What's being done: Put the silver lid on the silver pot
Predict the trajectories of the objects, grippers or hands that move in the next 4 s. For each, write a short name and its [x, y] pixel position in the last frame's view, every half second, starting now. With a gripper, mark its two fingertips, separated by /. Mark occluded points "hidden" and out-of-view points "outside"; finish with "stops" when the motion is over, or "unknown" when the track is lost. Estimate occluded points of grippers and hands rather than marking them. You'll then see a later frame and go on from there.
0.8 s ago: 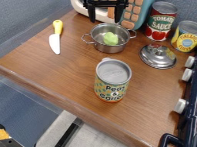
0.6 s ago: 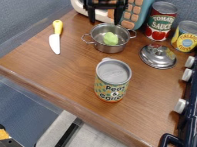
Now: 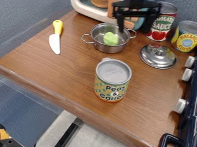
silver pot lid: [158, 56] [158, 56] [159, 56] [159, 56] [157, 57] [136, 39] [114, 21] [113, 27] [113, 33]
black robot gripper: [121, 32]/[146, 33] [146, 43]/[172, 44] [148, 51]/[168, 53] [154, 54]/[166, 56] [153, 54]/[164, 56] [132, 37]/[141, 38] [110, 19]/[119, 20] [107, 24]/[121, 25] [105, 29]/[122, 30]

